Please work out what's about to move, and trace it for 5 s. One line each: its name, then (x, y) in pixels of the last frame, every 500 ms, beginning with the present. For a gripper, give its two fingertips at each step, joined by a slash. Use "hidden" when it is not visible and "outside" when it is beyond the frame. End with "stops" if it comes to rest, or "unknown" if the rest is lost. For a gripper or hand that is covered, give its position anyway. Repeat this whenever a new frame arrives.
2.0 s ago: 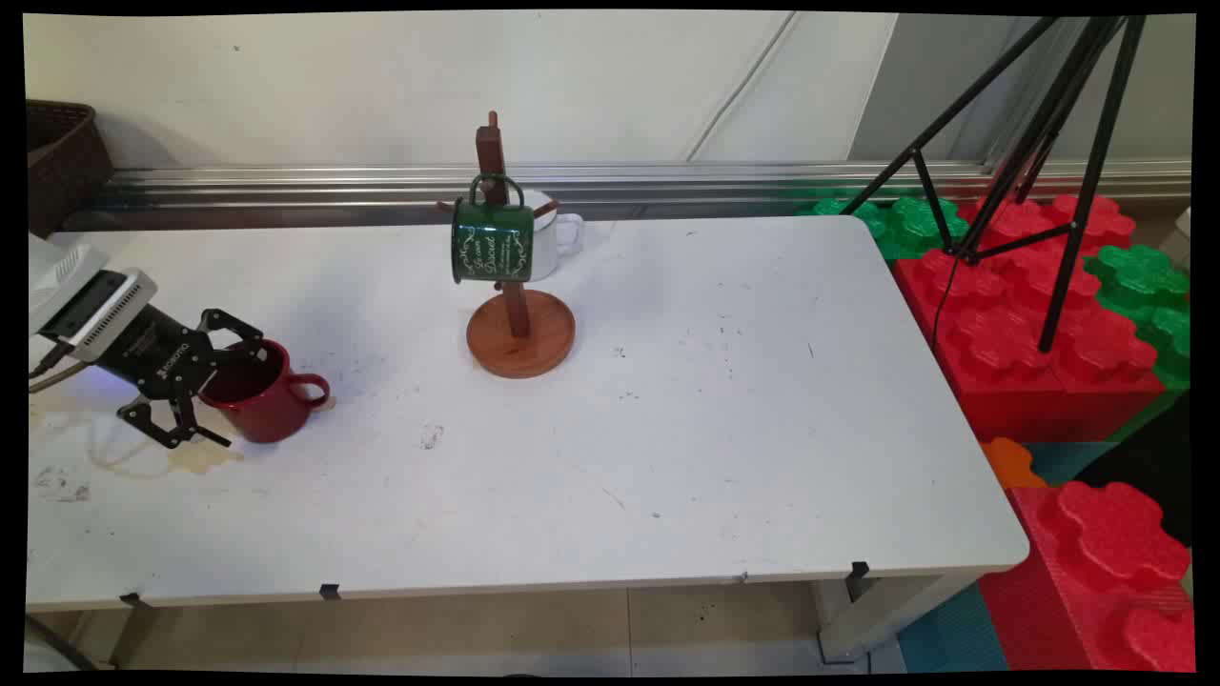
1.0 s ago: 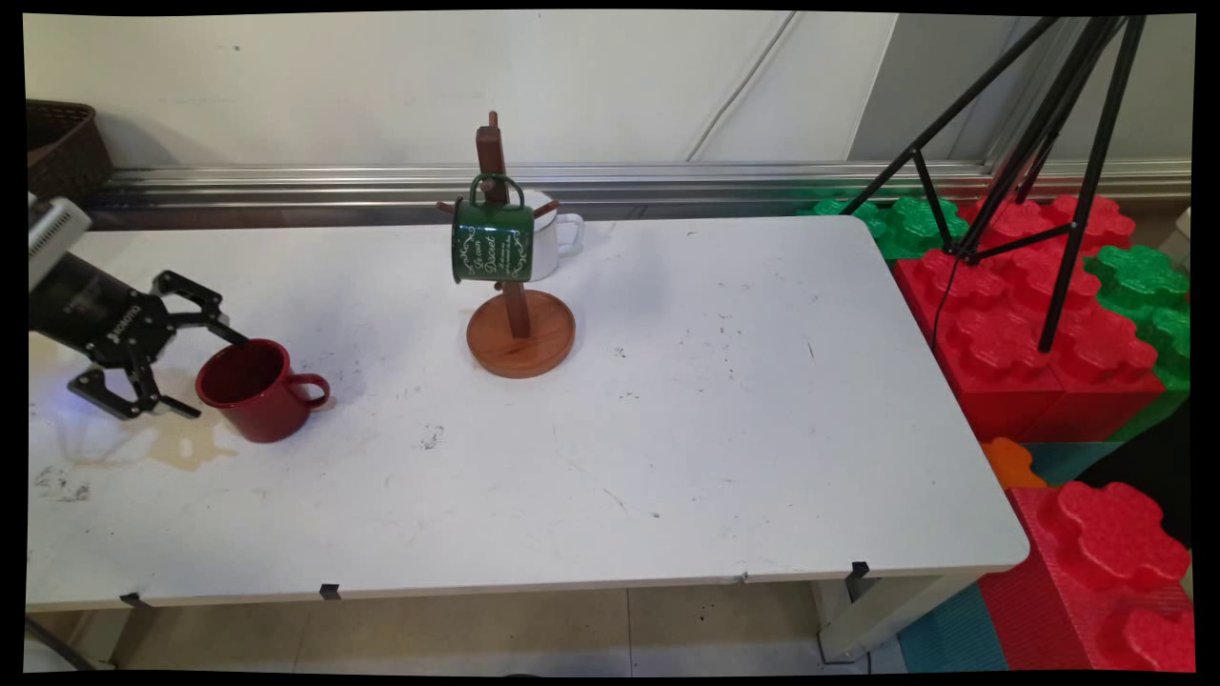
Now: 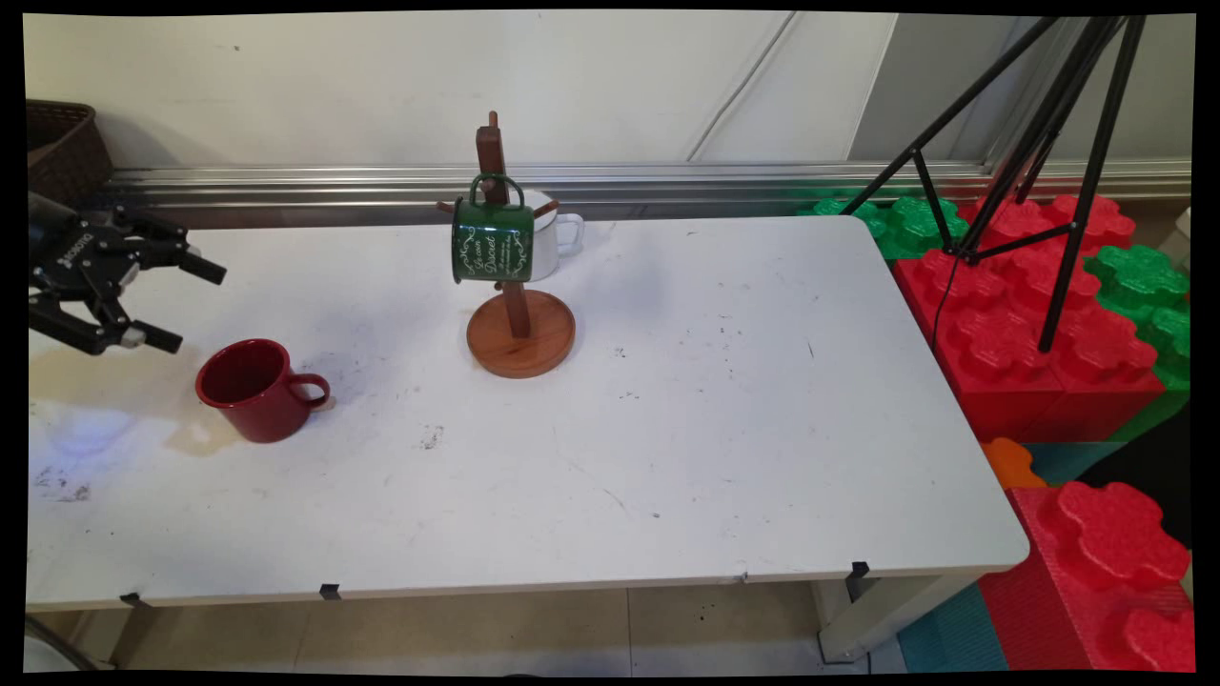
black robot gripper: (179, 345)/(225, 276) (200, 318)/(242, 254) (249, 300)/(287, 241) (305, 285)/(339, 231) (365, 279)/(391, 229) (408, 280)/(428, 232) (443, 278)/(460, 230) (469, 278)/(483, 230) (485, 278)/(495, 235) (496, 271)/(499, 244) (499, 266)/(499, 252)

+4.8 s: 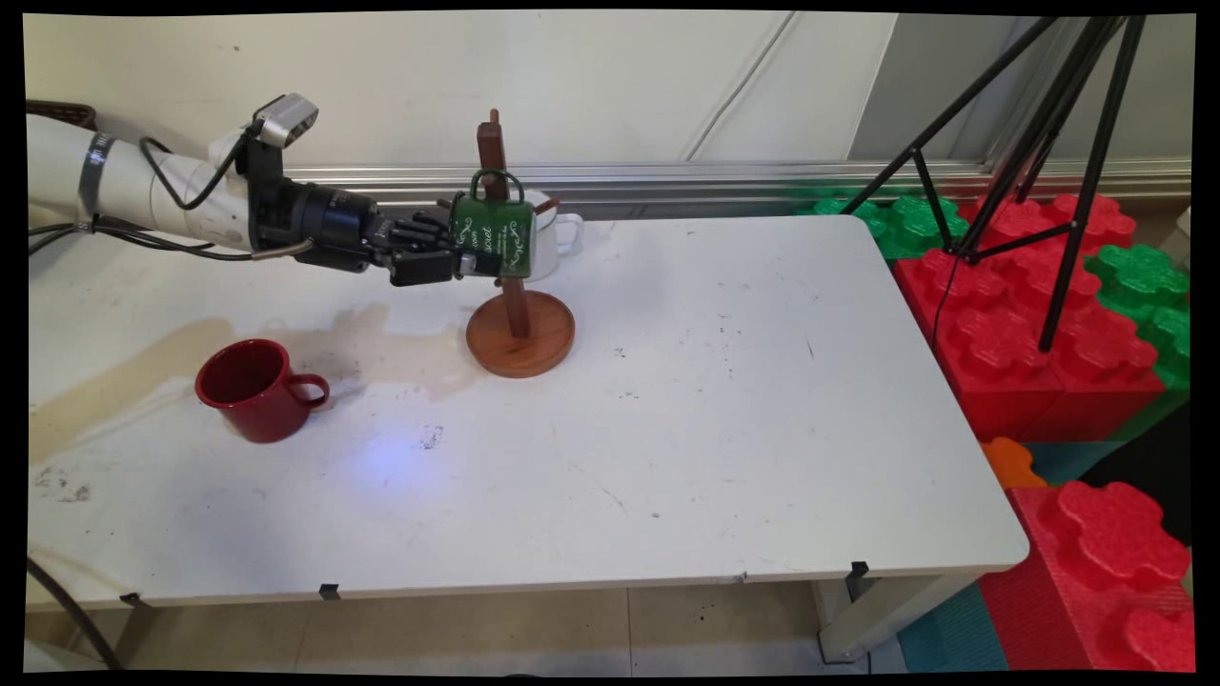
green mug: (492, 232) (490, 234) (484, 229) (456, 237) (414, 243) (365, 248) (316, 252) (285, 256) (270, 267) (260, 281) (262, 293)
black robot gripper: (499, 265)/(499, 252) (499, 266)/(497, 253) (492, 259)/(490, 246) (457, 275)/(458, 259) (412, 284)/(416, 266) (362, 289)/(367, 272) (311, 294)/(318, 277) (279, 298)/(287, 281) (263, 307)/(271, 289) (251, 319)/(260, 300) (252, 328)/(261, 310)

